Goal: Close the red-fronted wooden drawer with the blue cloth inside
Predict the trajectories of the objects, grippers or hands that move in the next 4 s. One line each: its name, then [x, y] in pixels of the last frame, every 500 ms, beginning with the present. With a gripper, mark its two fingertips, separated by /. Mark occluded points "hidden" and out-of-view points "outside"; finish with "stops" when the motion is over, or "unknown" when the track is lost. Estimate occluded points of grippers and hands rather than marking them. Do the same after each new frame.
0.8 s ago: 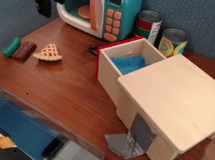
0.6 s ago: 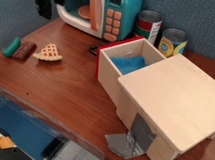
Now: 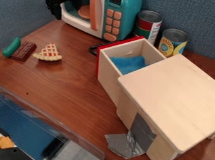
red-fronted wooden drawer: [130, 68] [130, 68] [130, 68] [130, 68] [130, 68] [141, 80] [153, 94] [155, 97] [157, 99]
black robot gripper: [59, 19]/[77, 9] [66, 23]/[85, 16] [72, 34]/[91, 27] [77, 44]/[96, 38] [81, 54]/[99, 48] [90, 64]/[110, 58] [103, 75]/[124, 69] [91, 63]/[112, 56] [80, 51]/[99, 43]

